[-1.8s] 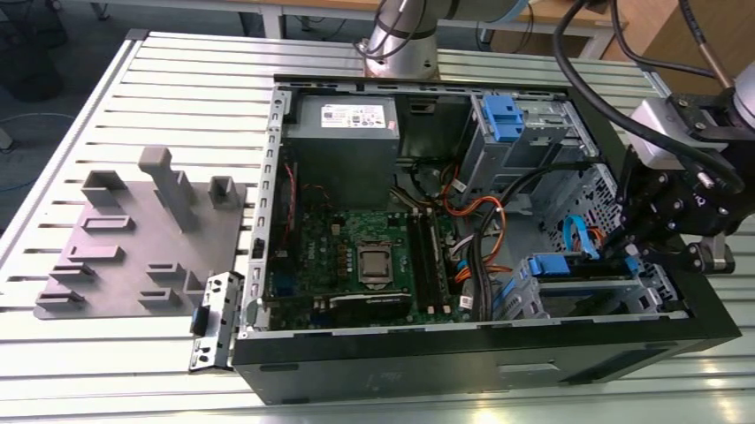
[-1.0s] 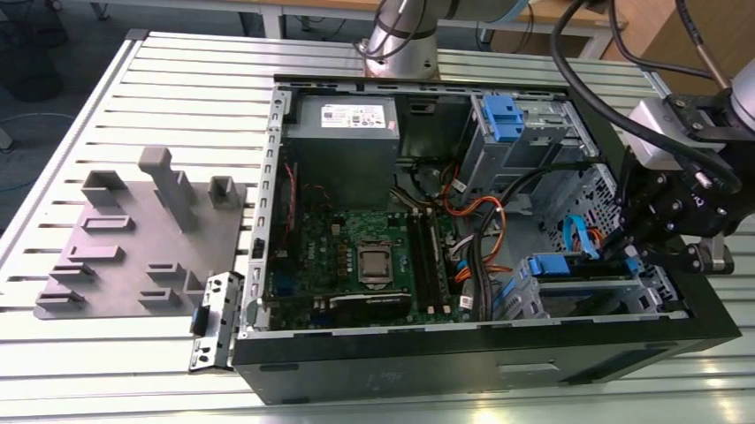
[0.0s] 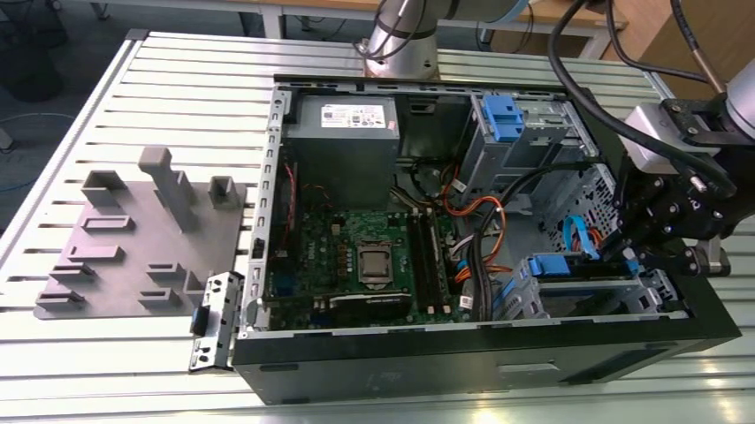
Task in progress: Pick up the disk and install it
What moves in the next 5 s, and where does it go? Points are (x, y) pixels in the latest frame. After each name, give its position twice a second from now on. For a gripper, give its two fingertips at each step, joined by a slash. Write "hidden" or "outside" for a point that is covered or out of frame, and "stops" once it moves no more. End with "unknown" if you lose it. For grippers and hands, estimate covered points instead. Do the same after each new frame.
black robot gripper: (598, 245)/(605, 259) (597, 246)/(604, 260) (596, 247)/(603, 261) (596, 247)/(603, 261) (597, 247)/(604, 261) (598, 247)/(605, 261) (598, 247)/(605, 261) (606, 238)/(614, 254) (613, 230)/(623, 247) stops

